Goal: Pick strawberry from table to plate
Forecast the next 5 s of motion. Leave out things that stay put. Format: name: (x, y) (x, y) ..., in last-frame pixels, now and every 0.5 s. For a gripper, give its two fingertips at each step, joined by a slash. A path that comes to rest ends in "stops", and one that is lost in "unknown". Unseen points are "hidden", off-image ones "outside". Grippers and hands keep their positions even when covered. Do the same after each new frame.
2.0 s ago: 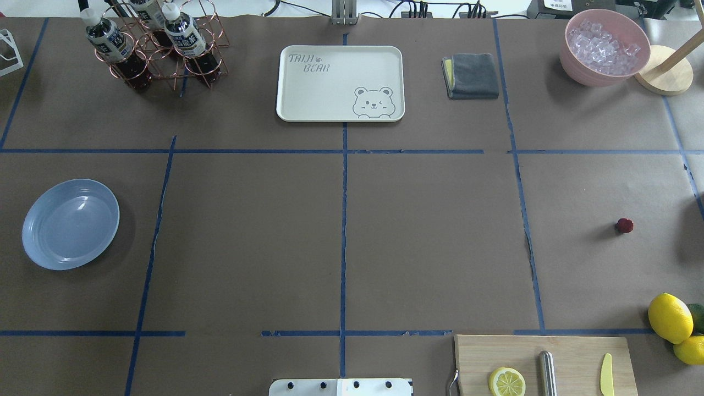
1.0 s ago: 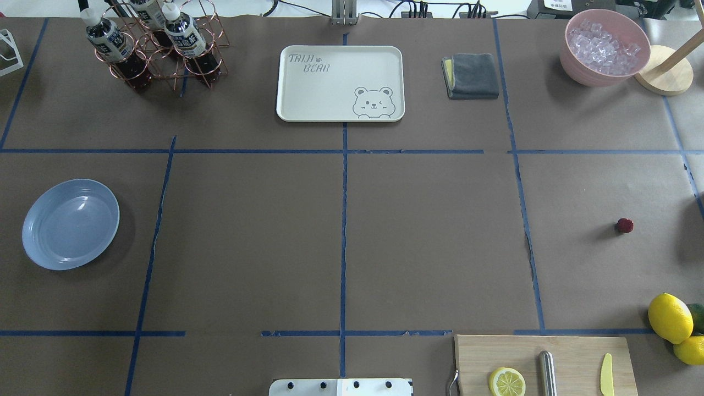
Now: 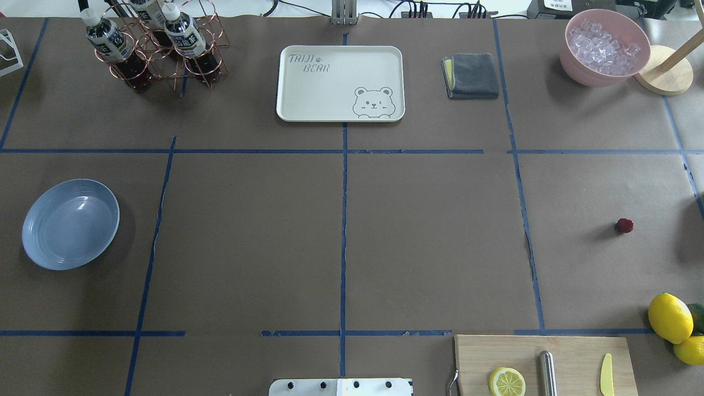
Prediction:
blue plate: (70, 224) (70, 224) (72, 224) (78, 223) (84, 221) (119, 216) (205, 205) (312, 229) (346, 242) stops
robot's left gripper: outside (6, 218)/(36, 223) (20, 219)/(49, 224) (32, 220)/(54, 225) (39, 223)/(58, 227) (74, 214)/(78, 214) (156, 204)/(158, 203) (276, 234)/(278, 233) (310, 244)/(312, 243) (307, 242)/(310, 241) (306, 239)/(309, 238)

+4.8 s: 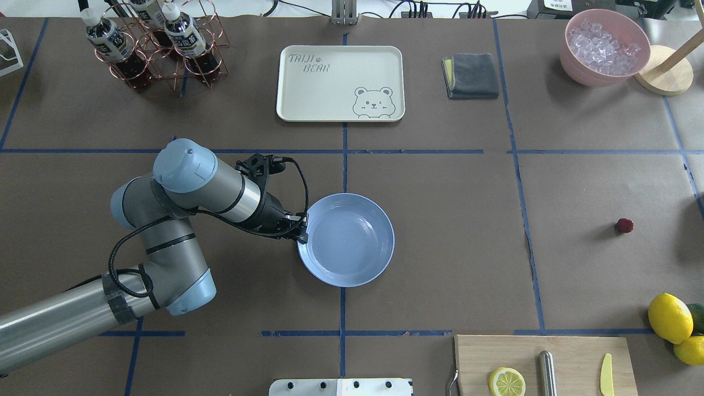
red strawberry: (624, 225) (624, 225) (624, 225) (624, 225) hidden hidden hidden hidden (518, 217) (442, 229) (357, 235)
robot's left gripper: (306, 241)/(309, 241) (307, 237)/(309, 237) (297, 234)/(317, 232) (297, 231)/(323, 229) (298, 230)/(323, 228) (296, 231)/(322, 228) (295, 231)/(321, 228) (294, 231)/(321, 228) (293, 230)/(319, 227) (257, 225)/(283, 221) (197, 220)/(222, 215)
robot's right gripper: outside outside outside (654, 214)/(696, 213) (632, 227)/(670, 223) (621, 234)/(657, 228) (616, 232)/(647, 227) (620, 229)/(633, 227) (560, 214)/(574, 215) (439, 227)/(453, 230) (347, 234)/(361, 238)

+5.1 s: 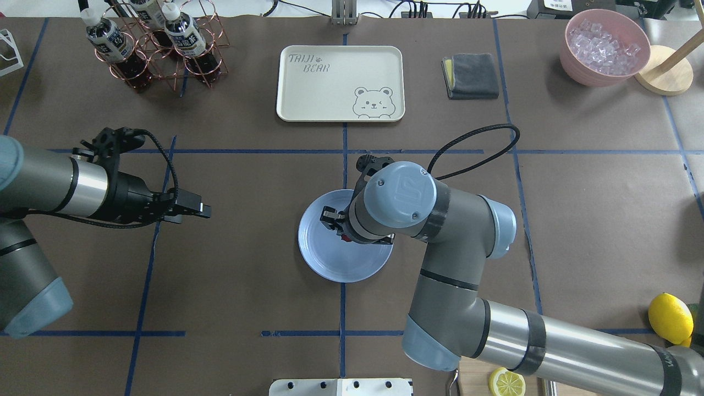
robot's left gripper: (187, 219)/(213, 214) (165, 212)/(190, 206) (165, 212)/(191, 206) (166, 213)/(192, 207) (166, 213)/(192, 207) (166, 213)/(192, 207) (137, 215)/(163, 213) (40, 203)/(66, 213) outside outside outside
robot's right gripper: (342, 233)/(356, 238) (341, 237)/(355, 242) (343, 238)/(357, 243) (342, 238)/(356, 242) (341, 238)/(356, 243) (329, 233)/(365, 245) (358, 206)/(401, 224) (498, 165)/(544, 181) (677, 166)/outside outside outside

